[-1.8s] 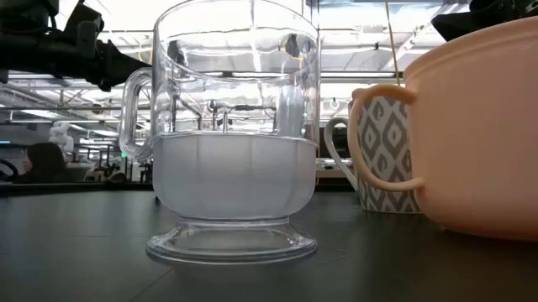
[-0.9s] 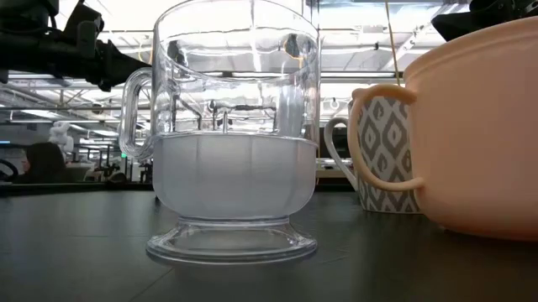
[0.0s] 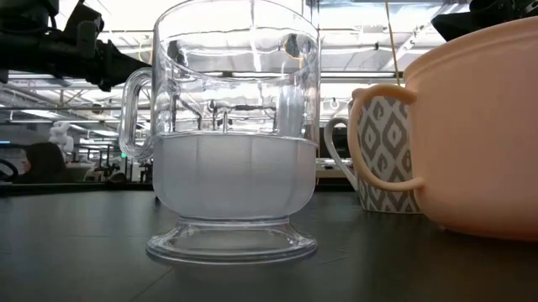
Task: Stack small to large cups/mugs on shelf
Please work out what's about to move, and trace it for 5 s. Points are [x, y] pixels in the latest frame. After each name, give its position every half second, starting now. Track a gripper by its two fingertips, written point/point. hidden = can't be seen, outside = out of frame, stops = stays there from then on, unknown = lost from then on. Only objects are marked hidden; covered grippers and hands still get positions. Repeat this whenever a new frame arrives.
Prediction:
right gripper: [435, 61]/[442, 65] [435, 61]/[442, 65] [435, 61]/[442, 65] [435, 56]/[441, 61] [434, 52]/[440, 57] [433, 47]/[440, 53] [419, 48]/[426, 52] [405, 49]/[411, 51] [381, 37]/[387, 38] [354, 31]/[372, 38] [359, 44]/[387, 50]

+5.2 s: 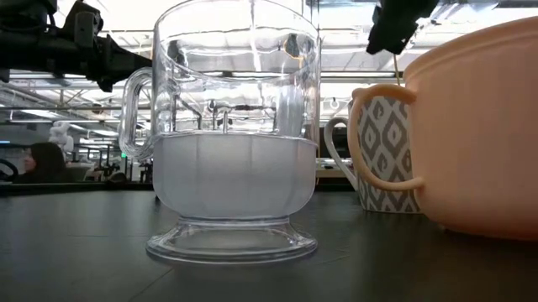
grey and white patterned mug: [388, 154] [388, 154] [388, 154] [388, 154] [388, 154] [390, 153] [398, 148] [393, 139] [384, 129] [359, 121] [330, 113]
right gripper: [369, 53]/[398, 55] [375, 70]/[401, 71] [380, 85]/[406, 87] [383, 99]/[412, 102] [392, 112]/[416, 116] [406, 122]/[417, 125] [409, 120]/[418, 122] [399, 110]/[407, 113] [385, 99]/[394, 102] [359, 93]/[367, 95] [330, 88]/[338, 90]

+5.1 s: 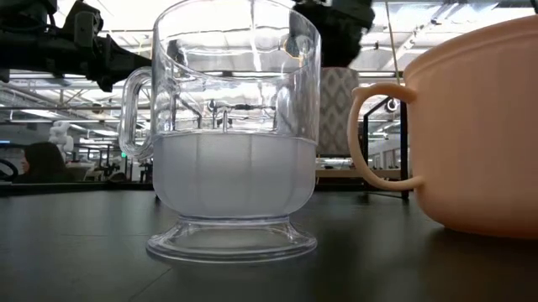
grey and white patterned mug: [324, 112] [307, 106] [290, 101] [276, 93] [274, 85] [271, 110] [267, 117] [264, 123] [263, 126] [259, 128] [255, 129]
right gripper: [324, 87]/[332, 89] [310, 83]/[317, 85] [296, 79]/[303, 81] [284, 73]/[291, 75] [282, 66]/[289, 68] [280, 95]/[287, 96] [276, 103]/[282, 104] [272, 110]/[279, 111] [270, 112]/[277, 114] [267, 113]/[278, 114] [264, 114]/[281, 115]

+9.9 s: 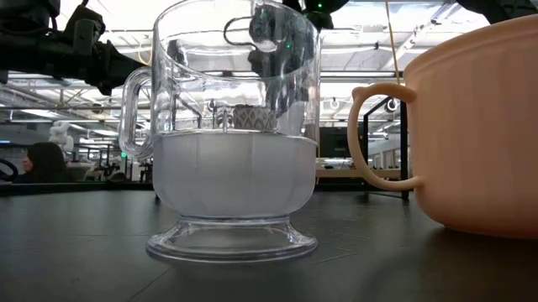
right gripper: [269, 117]/[278, 117] [268, 117]/[277, 117] [266, 116]/[275, 116] [263, 114]/[274, 114] [266, 115]/[277, 115] [272, 117]/[282, 117] [269, 117]/[281, 117] [266, 117]/[281, 117] [265, 115]/[284, 115] [268, 113]/[294, 114] [269, 113]/[296, 114]

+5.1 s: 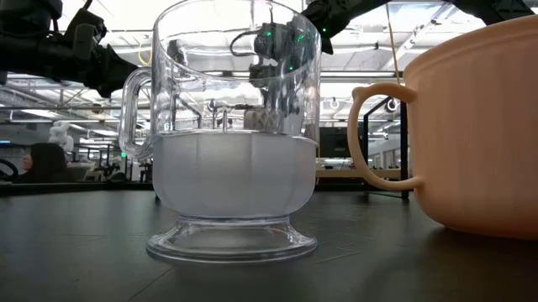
left gripper: [166, 79]/[161, 81] [166, 79]/[161, 81] [166, 79]/[161, 81] [166, 79]/[161, 81] [166, 79]/[161, 81] [166, 78]/[161, 81] [169, 55]/[164, 58] [201, 26]/[197, 30] [220, 42]/[201, 45] [238, 58]/[205, 60] [250, 68]/[208, 69]
right gripper: [269, 113]/[296, 114] [277, 81]/[298, 84] [286, 48]/[301, 55] [325, 45]/[341, 56] [365, 43]/[381, 56] [393, 49]/[409, 64] [397, 59]/[412, 70] [397, 59]/[412, 70] [397, 62]/[413, 73] [398, 66]/[413, 76] [398, 68]/[414, 78]

